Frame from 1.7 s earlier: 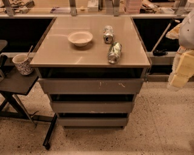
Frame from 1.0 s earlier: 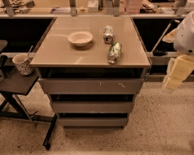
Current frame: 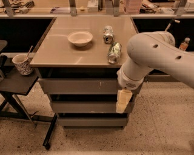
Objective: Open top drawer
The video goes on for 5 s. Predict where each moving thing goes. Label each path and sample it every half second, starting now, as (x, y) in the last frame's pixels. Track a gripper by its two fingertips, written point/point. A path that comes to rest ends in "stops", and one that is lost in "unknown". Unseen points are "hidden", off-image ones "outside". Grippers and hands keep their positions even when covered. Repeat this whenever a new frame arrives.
robot gripper with yellow fingers: (118, 73)/(120, 112) (118, 74)/(118, 113) (120, 74)/(116, 111) (121, 73)/(114, 108) (123, 73)/(111, 106) (126, 75)/(112, 105) (126, 76)/(112, 105) (126, 75)/(112, 104) (124, 73)/(110, 103) (123, 74)/(109, 101) (119, 79)/(111, 94)

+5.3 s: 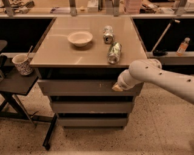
grey top drawer: (91, 83) (91, 83) (90, 85) (90, 87) (90, 87) (90, 88) (90, 88) (90, 89) (90, 89) (90, 89) (90, 88)
robot gripper with yellow fingers: (117, 82)/(113, 88) (117, 83)/(113, 89) (117, 84)/(113, 92) (117, 86)/(113, 95) (118, 87)/(114, 97) (118, 87)/(114, 98) (117, 88)/(113, 99) (114, 92)/(113, 95) (114, 92)/(114, 96) (116, 91)/(114, 98) (118, 87)/(113, 104)

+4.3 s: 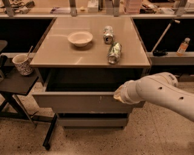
robot gripper with yellow fingers: (115, 93)/(114, 97) (117, 88)/(113, 102) (119, 84)/(112, 107) (122, 80)/(112, 110) (123, 77)/(112, 108) (124, 76)/(112, 106) (121, 80)/(112, 102) (119, 83)/(113, 96) (118, 85)/(114, 94) (116, 87)/(114, 94) (116, 89)/(114, 95)

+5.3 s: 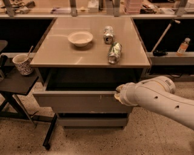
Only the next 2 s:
robot gripper with yellow fingers: (116, 89)/(115, 96) (116, 89)/(115, 96) (117, 89)/(113, 100) (121, 83)/(111, 109) (125, 78)/(111, 114)

